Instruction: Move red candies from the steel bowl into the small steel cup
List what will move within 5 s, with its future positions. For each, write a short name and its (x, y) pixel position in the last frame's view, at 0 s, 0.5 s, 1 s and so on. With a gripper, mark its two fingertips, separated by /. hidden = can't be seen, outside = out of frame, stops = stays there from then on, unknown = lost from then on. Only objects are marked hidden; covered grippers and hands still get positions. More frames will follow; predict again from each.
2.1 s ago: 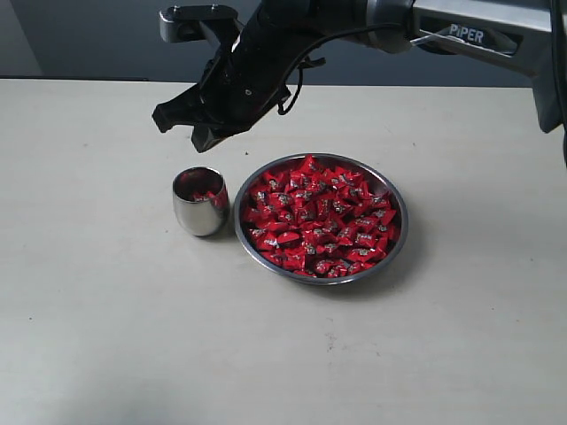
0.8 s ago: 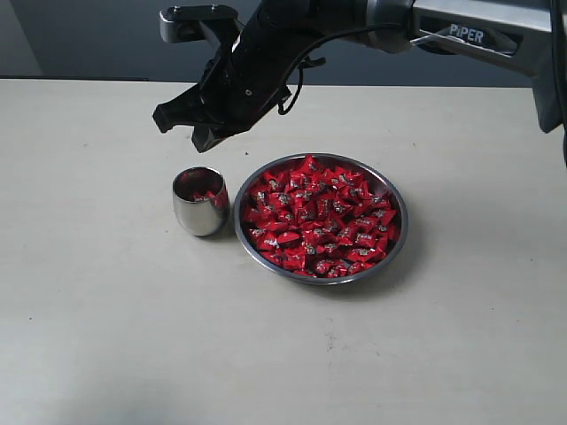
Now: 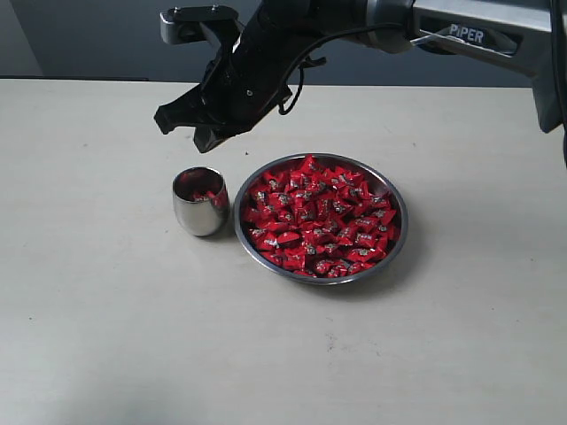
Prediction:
robot's right gripper: (191, 149)/(191, 149) (194, 149)/(194, 149) (198, 149)/(198, 149) (198, 149)/(198, 149) (197, 149)/(197, 149) (197, 147)/(197, 147) (197, 147)/(197, 147) (197, 147)/(197, 147) (201, 146)/(201, 146) (203, 146)/(203, 146) (236, 159)/(236, 159)

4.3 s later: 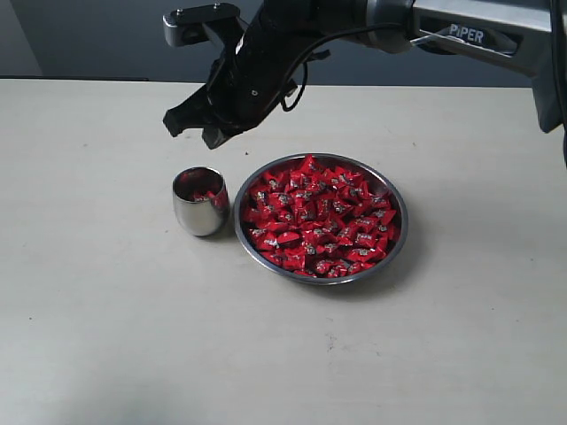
red wrapped candy: (297, 198) (297, 198) (297, 198) (297, 198) (295, 199) (286, 164) (213, 173) (198, 188) stops
robot's right gripper: (201, 146)/(201, 146) (205, 148)/(205, 148) (287, 180)/(287, 180) (266, 202)/(295, 194) (258, 206)/(286, 199) (271, 176)/(284, 172) (173, 171)/(188, 168) (170, 177)/(196, 168) (168, 154)/(196, 146) (201, 158)/(229, 147) (257, 114)/(289, 107)

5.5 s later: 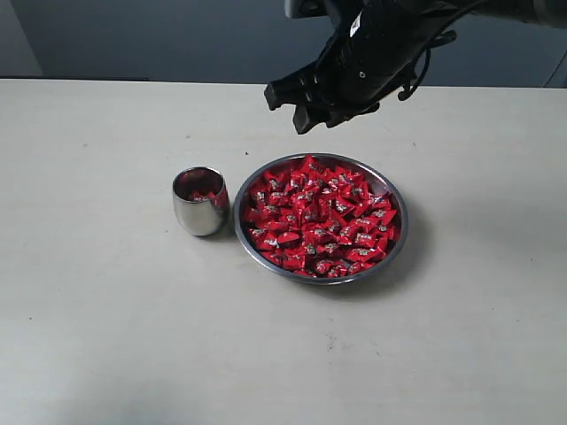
red wrapped candy: (278, 227) (278, 227) (279, 229) (283, 217) (258, 165) (198, 154) (206, 192) stops
red wrapped candy: (288, 237) (288, 237) (288, 238) (287, 236) (287, 235) (287, 235) (287, 235) (287, 235) (287, 235) (285, 236) (283, 207)
robot's right gripper: (290, 131)/(321, 126) (303, 147)/(332, 144) (255, 226)/(288, 216) (269, 231)/(281, 227) (249, 174)/(261, 170) (171, 148)/(184, 146) (168, 174)/(203, 164) (251, 173)/(282, 167) (274, 220)/(306, 212) (263, 244)/(285, 239) (277, 206)/(277, 205)

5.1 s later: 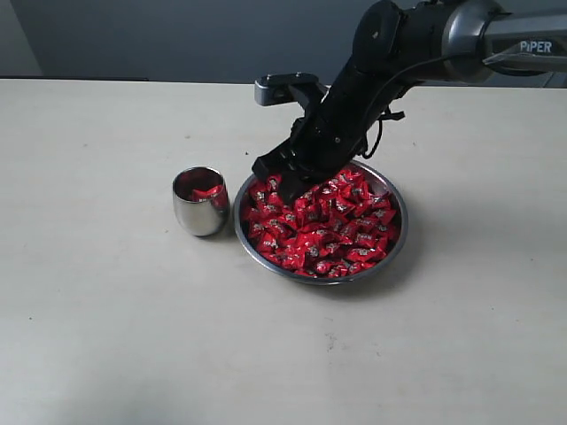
red wrapped candy: (283, 200) (280, 192) (278, 184) (276, 177) stops
robot's right gripper: (277, 202)/(277, 202) (274, 181)/(274, 181) stops

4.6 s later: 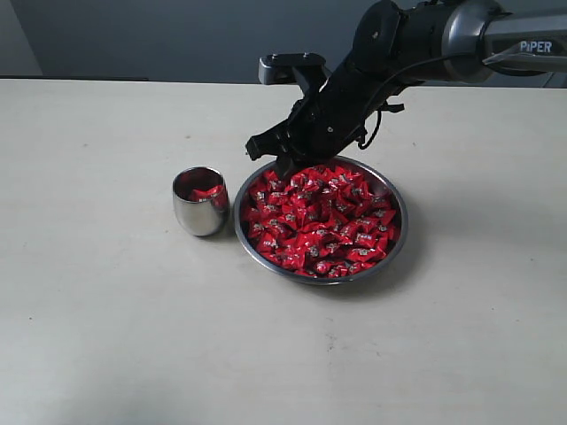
red wrapped candy: (276, 177) (276, 177) (276, 177) (276, 177) (276, 177) (276, 177) (271, 175) (259, 170) (199, 170) (197, 180) (200, 183)
robot's right gripper: (273, 178)/(274, 178) (273, 178)/(274, 178) (273, 178)/(274, 178) (273, 178)/(274, 178) (273, 178)/(274, 178) (273, 178)/(274, 178) (274, 182)/(274, 182) (263, 179)/(263, 179) (182, 161)/(182, 160) (169, 173)/(194, 166) (248, 137)/(272, 130)

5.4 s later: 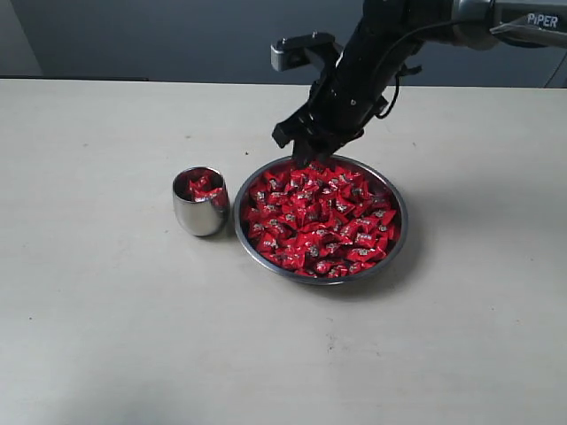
red wrapped candy: (307, 214) (307, 214) (305, 216) (298, 205) (283, 175) (197, 180) (201, 182) stops
robot's right gripper: (290, 169)/(313, 161) (301, 214)/(324, 207) (290, 216)/(314, 211) (302, 218)/(303, 218) (280, 177)/(280, 177) (189, 174)/(189, 174) (183, 172)/(207, 164) (182, 153)/(209, 148) (199, 154)/(225, 147) (208, 160)/(233, 151) (242, 179)/(267, 167)

